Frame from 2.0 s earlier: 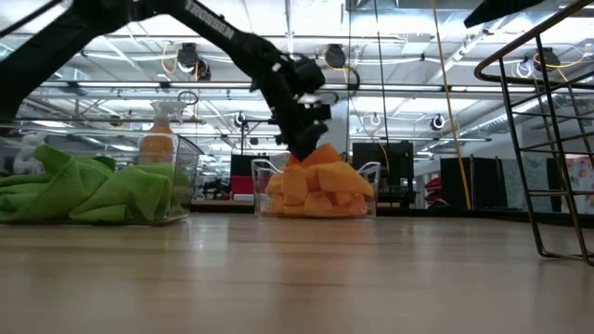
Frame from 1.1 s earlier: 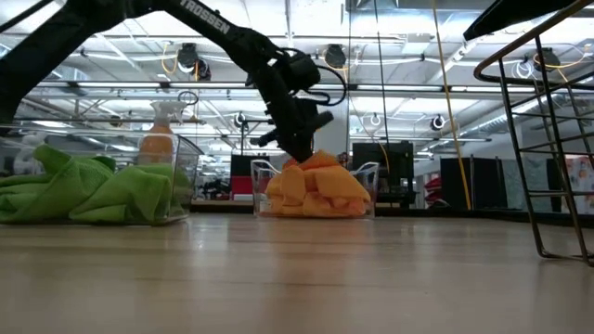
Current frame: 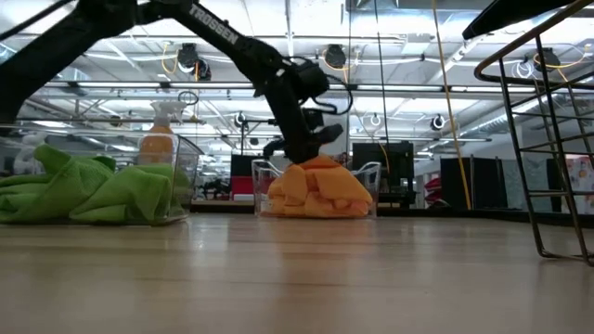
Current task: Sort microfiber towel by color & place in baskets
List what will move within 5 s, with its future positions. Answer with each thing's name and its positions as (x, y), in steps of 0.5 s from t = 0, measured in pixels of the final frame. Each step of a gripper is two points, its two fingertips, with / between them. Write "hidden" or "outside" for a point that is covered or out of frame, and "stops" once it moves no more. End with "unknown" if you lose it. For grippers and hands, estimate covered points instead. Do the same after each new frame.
robot's left gripper: (314, 176)/(316, 176) (337, 82)/(339, 82) (287, 103)/(289, 103) (240, 32)/(240, 32) (194, 31)/(194, 31) (160, 24)/(160, 24) (159, 53)/(159, 53) (156, 62)/(156, 62) (155, 66)/(155, 66) (149, 64)/(149, 64) (136, 58)/(136, 58)
robot's right gripper: (471, 41)/(463, 44) (456, 53)/(452, 47) (472, 39)/(471, 40) (478, 77)/(478, 77) (504, 61)/(504, 61) (508, 82)/(508, 82) (536, 87)/(535, 87) (527, 70)/(527, 70) (486, 83)/(486, 83) (479, 99)/(479, 99) (481, 97)/(481, 97)

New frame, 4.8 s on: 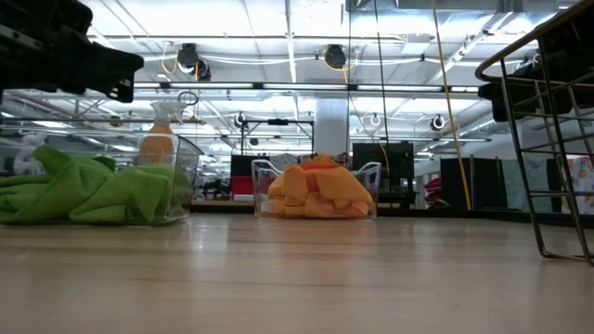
robot's left gripper: (141, 61)/(141, 61) (128, 60)/(128, 60) (130, 55)/(130, 55) (130, 63)/(130, 63) (135, 63)/(135, 63) (138, 69)/(138, 69) (142, 73)/(142, 73) (143, 74)/(143, 74) (143, 75)/(143, 75) (143, 75)/(143, 75) (145, 86)/(145, 86)
robot's right gripper: (480, 98)/(480, 98) (485, 82)/(485, 82) (506, 67)/(506, 67) (508, 67)/(508, 67) (508, 67)/(508, 67) (487, 75)/(487, 75) (486, 75)/(486, 75) (481, 80)/(481, 80) (477, 86)/(477, 86) stops

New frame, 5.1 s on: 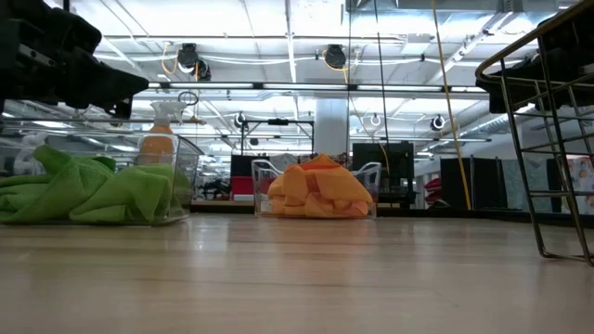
robot's left gripper: (145, 86)/(145, 86) (139, 67)/(139, 67) stops

